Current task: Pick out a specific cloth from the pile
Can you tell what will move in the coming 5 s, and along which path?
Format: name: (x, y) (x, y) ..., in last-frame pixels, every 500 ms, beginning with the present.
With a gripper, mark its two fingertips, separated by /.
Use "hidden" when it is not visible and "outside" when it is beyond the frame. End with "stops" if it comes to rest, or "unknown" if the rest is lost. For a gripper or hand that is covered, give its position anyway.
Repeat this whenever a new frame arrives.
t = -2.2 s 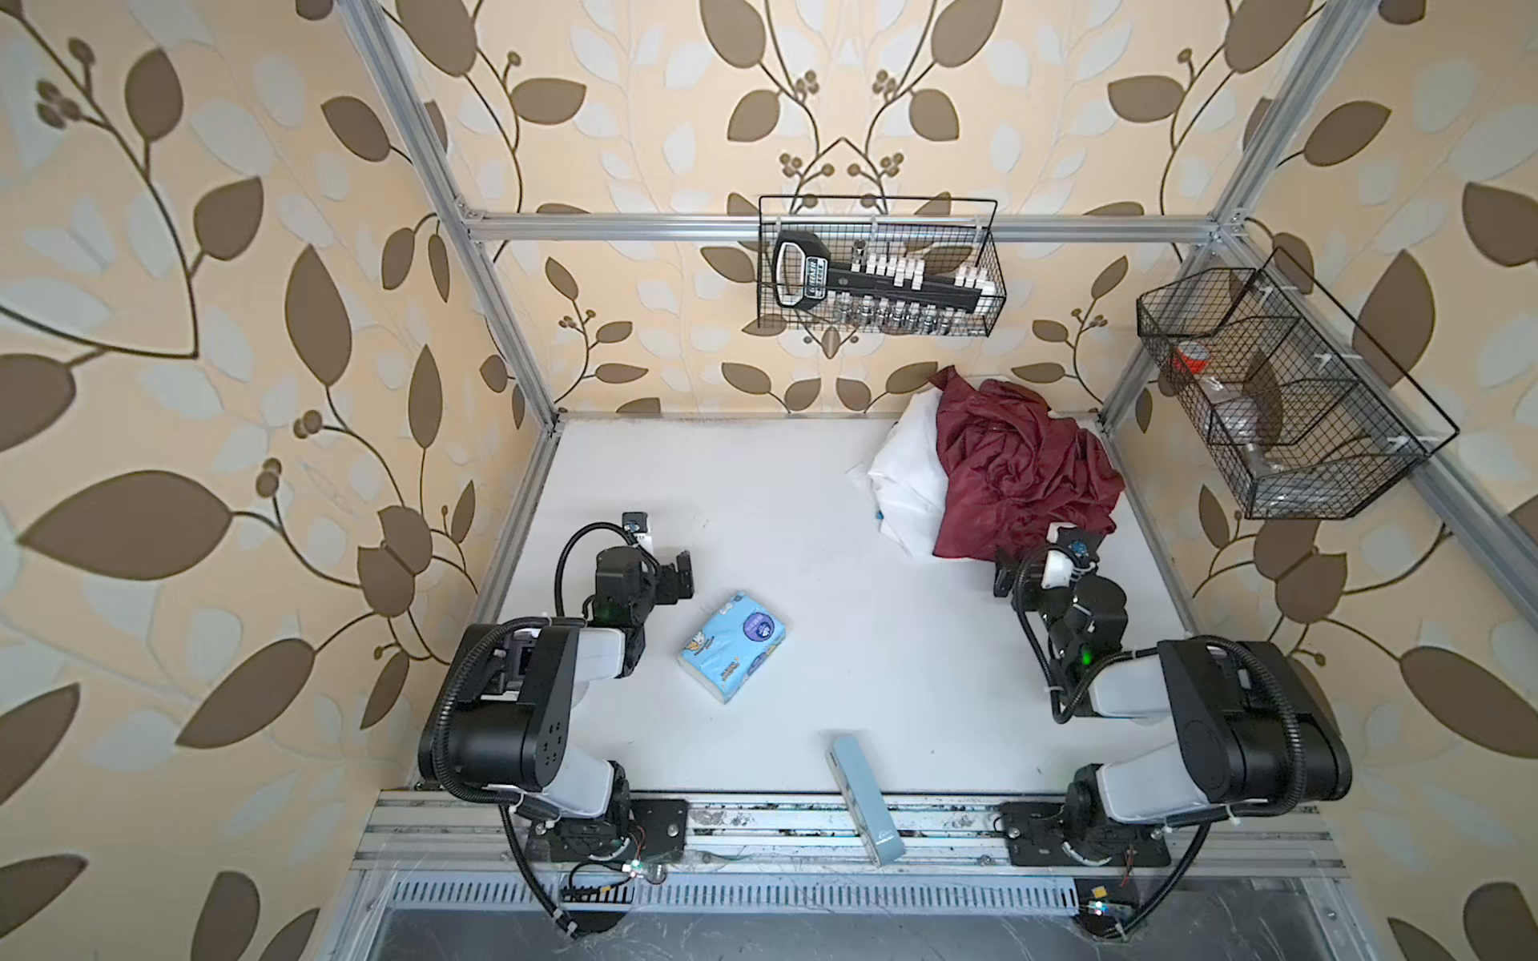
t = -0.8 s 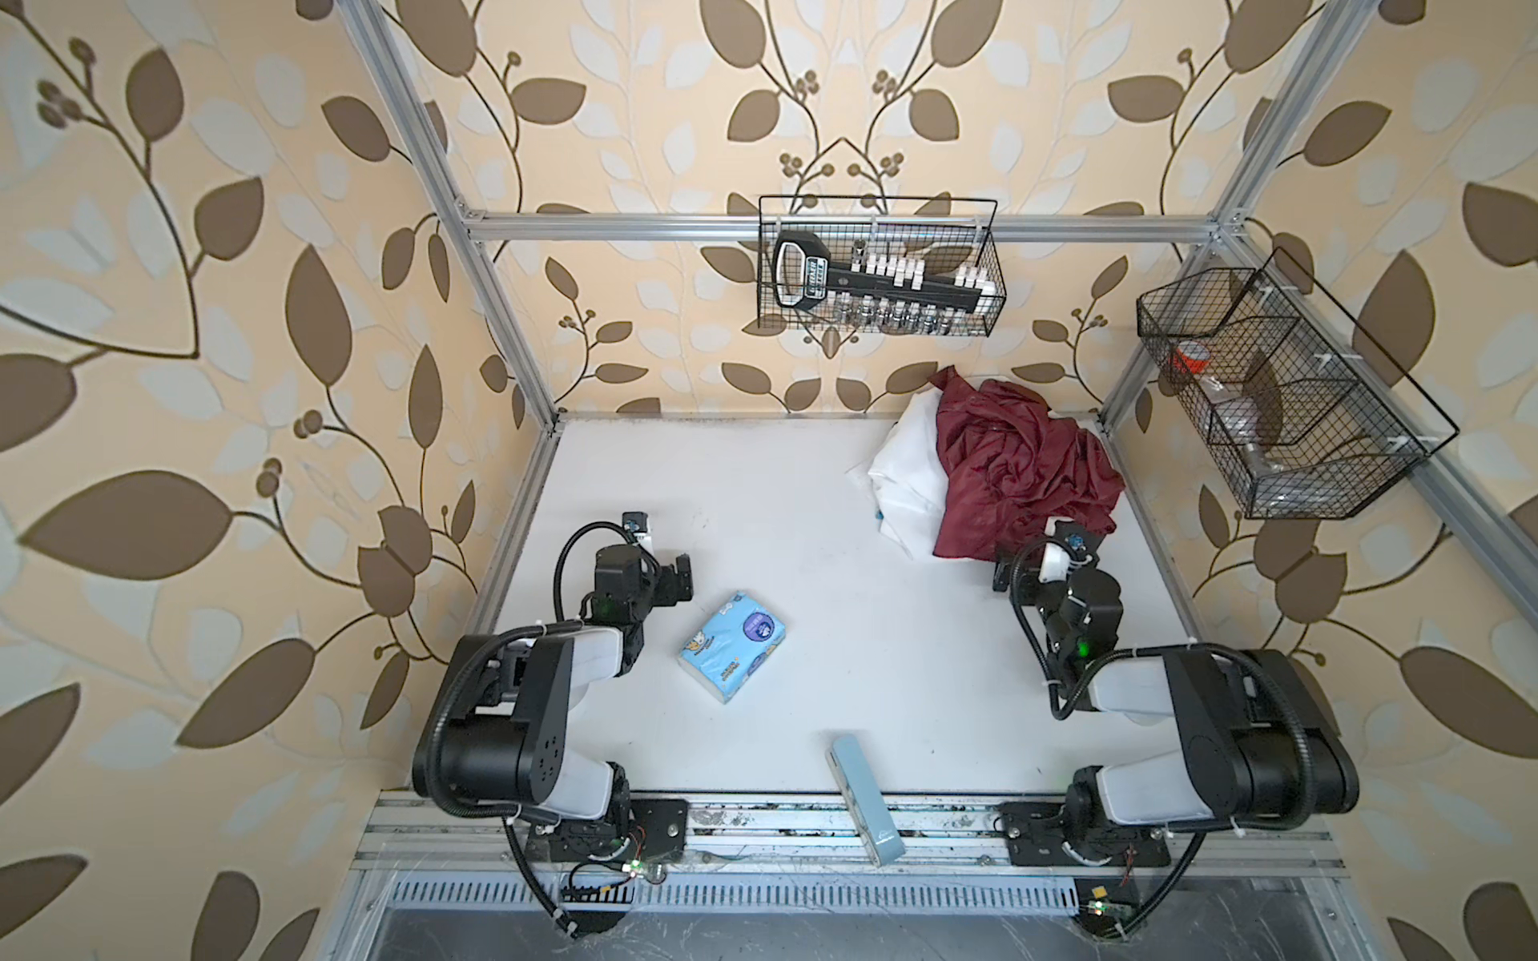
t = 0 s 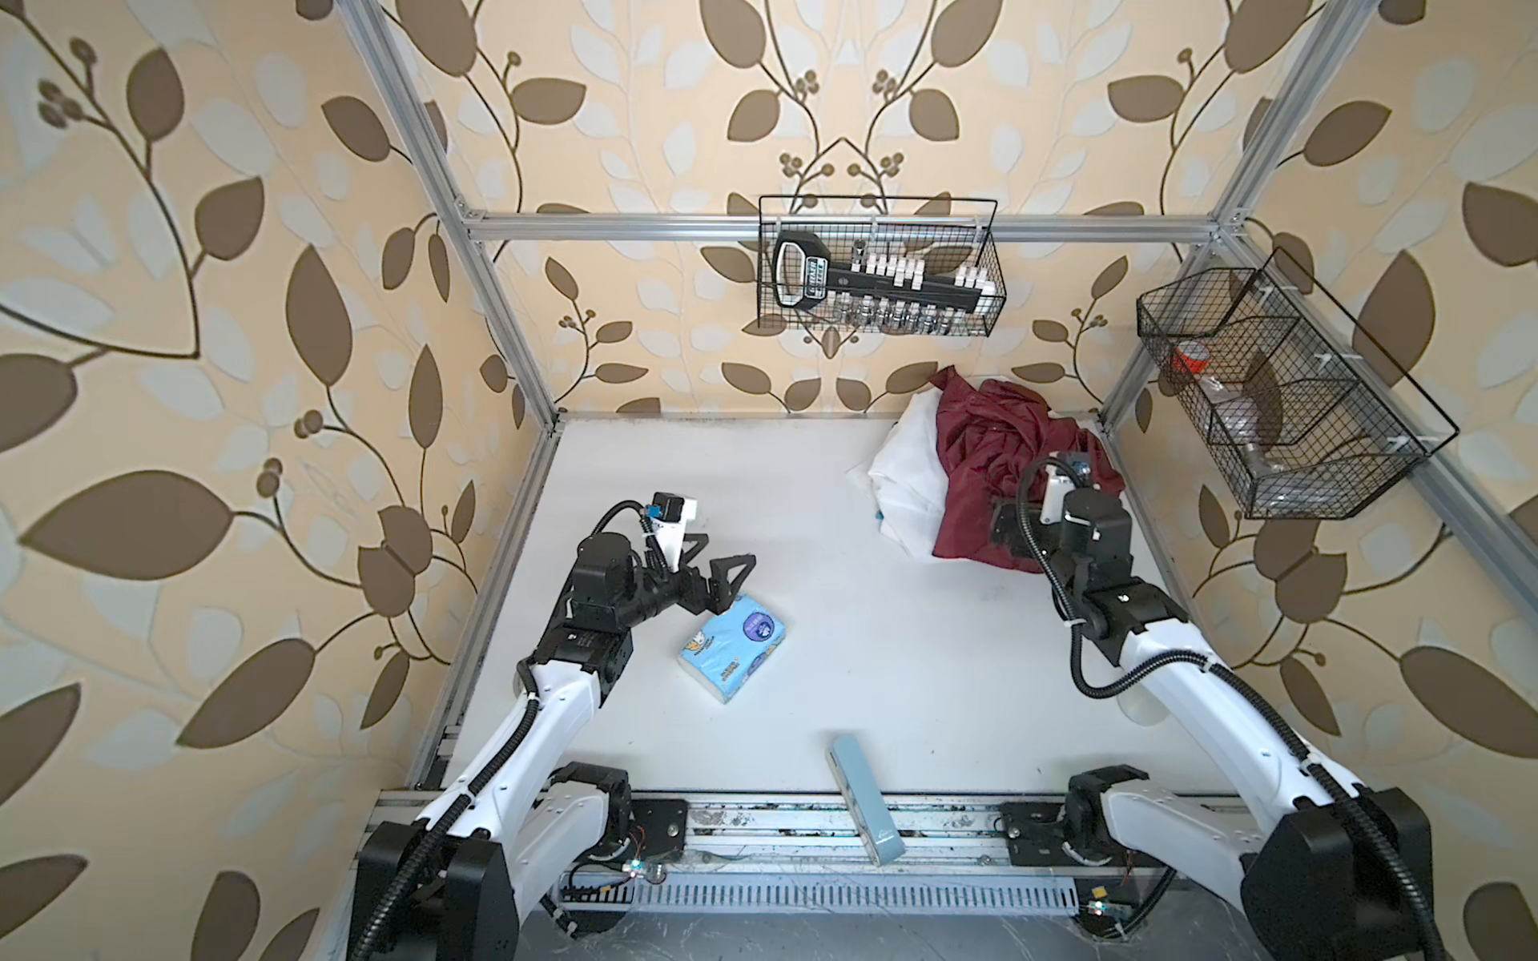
white cloth: (918, 471) (918, 471) (918, 471) (921, 469) (925, 467) (941, 448) (980, 393) (990, 356) (928, 361) (879, 441) (867, 491)
maroon cloth: (1019, 468) (1019, 468) (1019, 468) (1027, 467) (1036, 465) (1064, 468) (1125, 480) (1122, 521) (1117, 510) (1125, 506) (1132, 511)
dark grey cloth: hidden hidden hidden hidden hidden (1028, 513) (1026, 503) (1021, 497) (1020, 495) (1014, 486) (1005, 476)
left gripper: (707, 538)/(755, 560) (735, 549)/(771, 579) (753, 557)/(780, 595) (757, 559)/(783, 601) (760, 561)/(784, 603) stops
right gripper: (997, 502)/(1050, 500) (931, 499)/(974, 490) (887, 504)/(917, 492) (907, 474)/(926, 466) (930, 436)/(944, 430) (966, 377)/(978, 372) (1029, 276)/(1044, 269) (1021, 243)/(1036, 233) (960, 210)/(972, 203) (898, 315)/(910, 310) (843, 452)/(855, 445)

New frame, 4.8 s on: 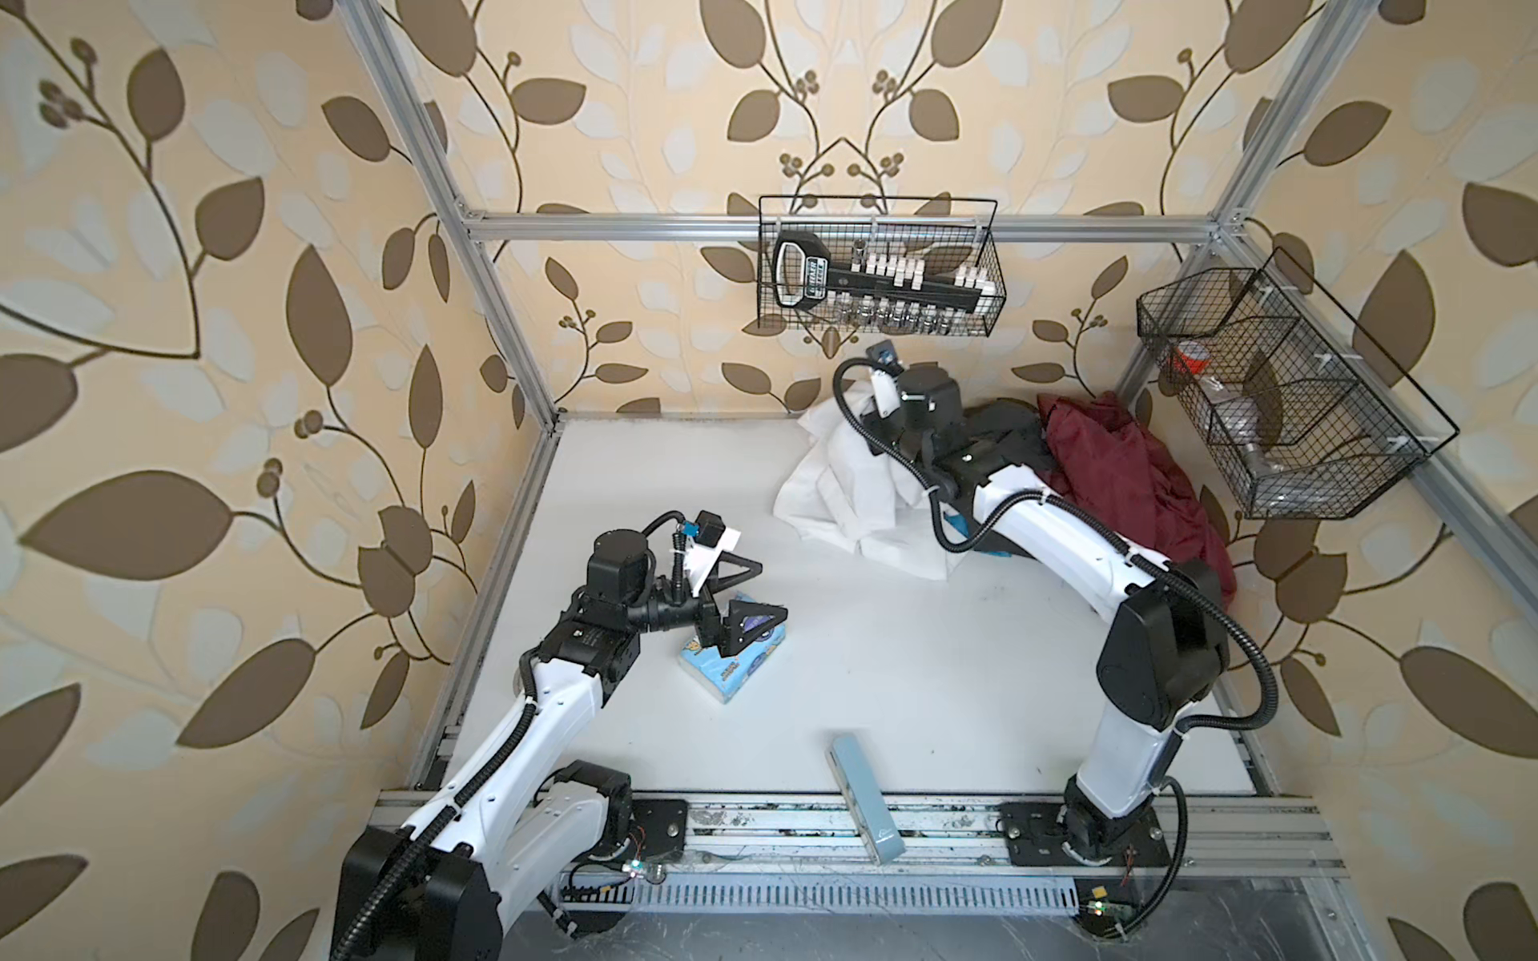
white cloth: (863, 483) (868, 491) (870, 488) (865, 488) (860, 497) (800, 447) (687, 440) (668, 500) stops
left gripper: (762, 567)/(788, 613) (762, 567)/(788, 613) (762, 567)/(788, 613) (762, 567)/(788, 613) (762, 567)/(788, 613) (762, 565)/(788, 613) (762, 562)/(788, 615) (762, 562)/(788, 617) (762, 562)/(788, 617) (762, 564)/(790, 621) (722, 552)/(762, 584)
right gripper: (863, 416)/(875, 411) (835, 487)/(847, 488) (828, 534)/(842, 548) (831, 541)/(843, 555) (841, 538)/(851, 550) (810, 442)/(817, 449) (721, 447)/(728, 454) (692, 502)/(702, 514) (687, 497)/(707, 521) (784, 491)/(808, 520) (906, 516)/(944, 525)

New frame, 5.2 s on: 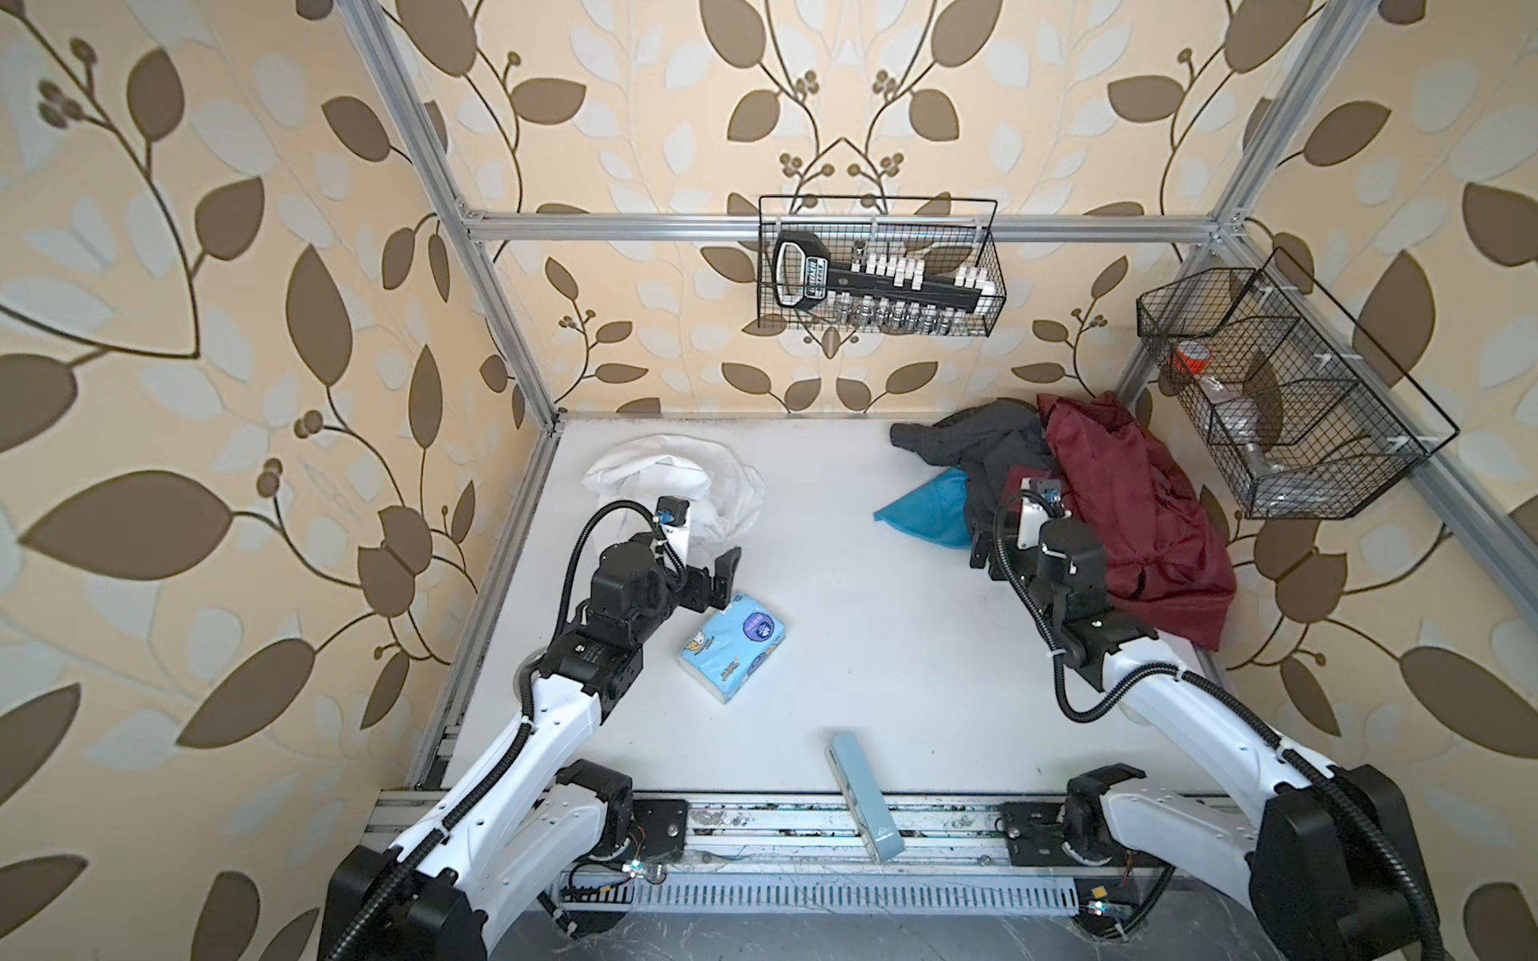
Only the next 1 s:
left gripper: (687, 541)/(738, 550) (628, 551)/(681, 553) (629, 555)/(682, 559)
right gripper: (973, 541)/(1021, 531) (999, 543)/(1050, 539) (1001, 552)/(1051, 551)

